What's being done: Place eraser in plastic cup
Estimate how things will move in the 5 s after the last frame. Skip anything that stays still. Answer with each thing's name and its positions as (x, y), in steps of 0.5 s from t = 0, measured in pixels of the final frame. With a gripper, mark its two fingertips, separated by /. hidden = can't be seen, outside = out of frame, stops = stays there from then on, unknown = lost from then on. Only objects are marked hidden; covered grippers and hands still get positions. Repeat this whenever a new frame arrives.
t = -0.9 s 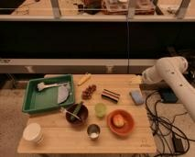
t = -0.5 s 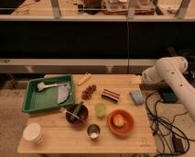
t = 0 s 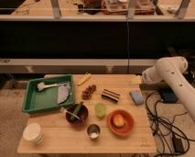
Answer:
robot's right gripper: (148, 82)/(130, 84) (148, 82)/(130, 84) (148, 82)/(130, 84) (139, 81)/(122, 86) (139, 81)/(122, 86) (131, 83)/(115, 90) (127, 88)/(112, 95) (122, 89)/(108, 97) (118, 91)/(106, 100) (116, 93)/(104, 102) (113, 94)/(107, 99)

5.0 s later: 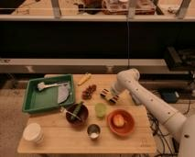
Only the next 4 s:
striped eraser: (110, 97) (111, 95) (114, 88) (115, 94) (109, 100) (102, 102) (100, 103) (100, 105) (99, 106)
robot's right gripper: (113, 94)/(107, 99) (111, 95)/(111, 95) (114, 88)/(113, 89) (116, 94)/(115, 95) (111, 101)/(110, 102) (102, 102)/(101, 103) (101, 105)/(100, 105) (101, 106)/(99, 108) (104, 102)/(96, 113)

